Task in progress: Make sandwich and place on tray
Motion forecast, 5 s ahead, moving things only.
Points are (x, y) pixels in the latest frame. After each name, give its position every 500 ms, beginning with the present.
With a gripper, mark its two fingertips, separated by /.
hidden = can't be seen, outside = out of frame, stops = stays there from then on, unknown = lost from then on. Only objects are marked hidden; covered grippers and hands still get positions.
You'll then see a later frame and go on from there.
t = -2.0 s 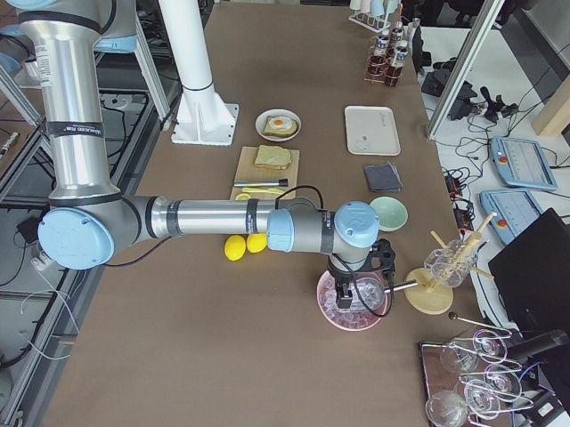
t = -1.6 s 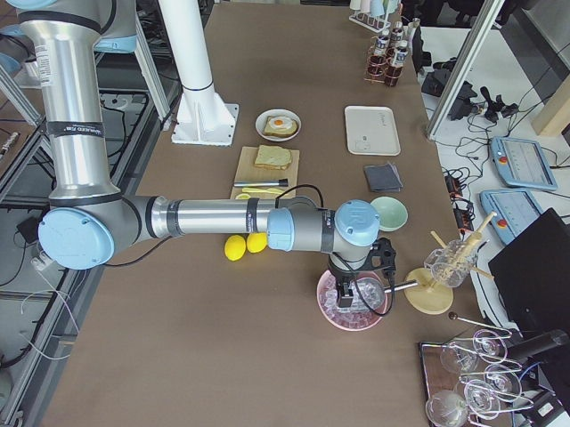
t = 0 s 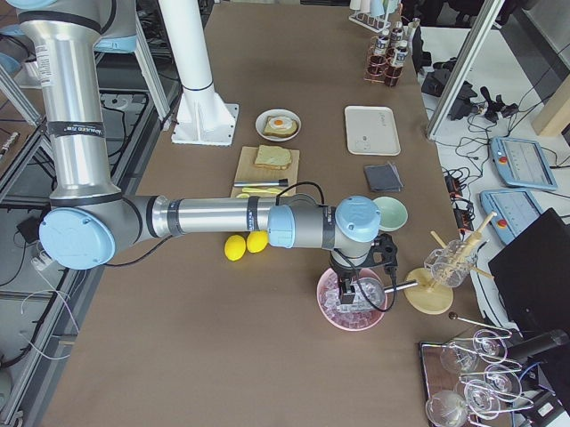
robot's left gripper: outside outside outside outside outside outside outside (334, 13)/(335, 19) (330, 38)/(332, 42) (319, 53)/(320, 57) (308, 65)/(309, 69)
robot's right gripper: (339, 264)/(343, 296) (339, 264)/(344, 296) (339, 264)/(344, 296) (339, 264)/(343, 296) (339, 263)/(344, 296) (341, 261)/(346, 293) (353, 240)/(362, 270) (367, 202)/(377, 228) (358, 167)/(362, 191) (329, 154)/(330, 177) (306, 142)/(306, 164)

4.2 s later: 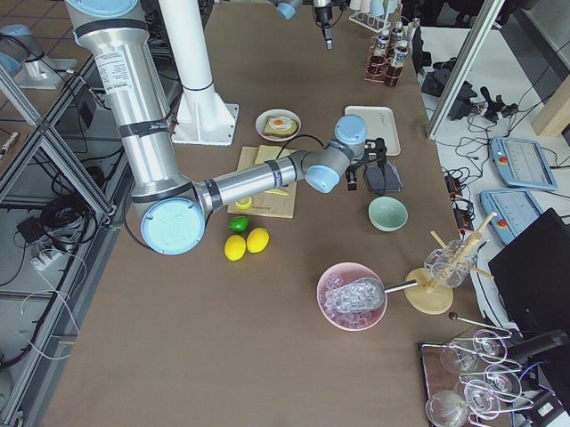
plain bread slice: (273, 157) (273, 157) (273, 157) (273, 157) (273, 157) (273, 157) (273, 157) (273, 157) (276, 149) (280, 140) (282, 132)
robot's left gripper: (326, 44)/(328, 48) (314, 58)/(316, 62) (306, 67)/(307, 71) stops
robot's right gripper: (349, 162)/(351, 186) (318, 149)/(319, 172) (300, 139)/(299, 160) (288, 143)/(286, 164) (277, 147)/(276, 167) (273, 150)/(272, 170) (273, 155)/(272, 171) (271, 164)/(271, 168) (274, 157)/(274, 159) (278, 145)/(278, 147) (282, 130)/(282, 131)

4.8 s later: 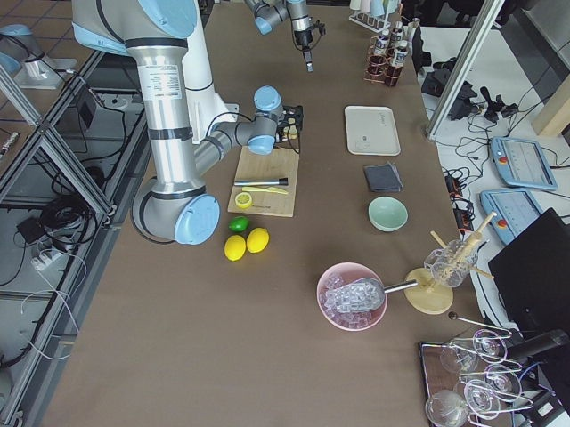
plain bread slice: (282, 133) (282, 130) (282, 126) (282, 123) hidden hidden (281, 122) (281, 122) (281, 122) (281, 122) (285, 116)
robot's left gripper: (308, 66)/(309, 71) (307, 66)/(309, 71) (307, 67)/(308, 71) (307, 67)/(308, 72) (302, 72)/(303, 76) (288, 87)/(289, 91) (276, 99)/(276, 102) (276, 107)/(276, 109) (276, 111)/(276, 112) stops
robot's right gripper: (282, 134)/(281, 135) (280, 127)/(280, 128) (280, 126)/(280, 127) (282, 125)/(282, 129) (292, 117)/(291, 134) (304, 119)/(302, 139) (308, 127)/(304, 147) stops

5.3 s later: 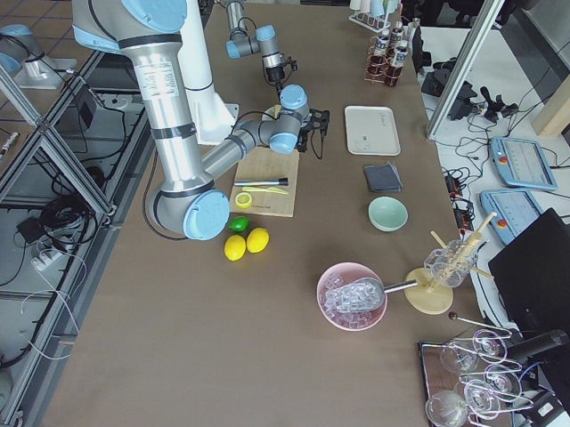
plain bread slice: (288, 112) (308, 106) (339, 104) (361, 111) (376, 118) stops
white round plate: (284, 117) (304, 112) (334, 110) (357, 117) (371, 124) stops
bread slice with fried egg: hidden (312, 110) (337, 110) (359, 117) (373, 124) stops
robot's left gripper: (284, 108)/(284, 108) (298, 100)/(298, 100) (325, 96)/(325, 96) (349, 108)/(350, 108) (356, 113)/(356, 113) (354, 113)/(358, 114) (356, 101)/(365, 103) (348, 71)/(356, 75) (348, 21)/(352, 31) outside outside
robot's right gripper: (308, 129)/(304, 149) (302, 131)/(299, 152) (300, 136)/(297, 157) (301, 137)/(298, 159) (305, 138)/(301, 160) (306, 138)/(302, 159) (308, 138)/(304, 159) (322, 152)/(319, 174) (341, 197)/(345, 219) (343, 250)/(350, 278) (336, 268)/(340, 299)

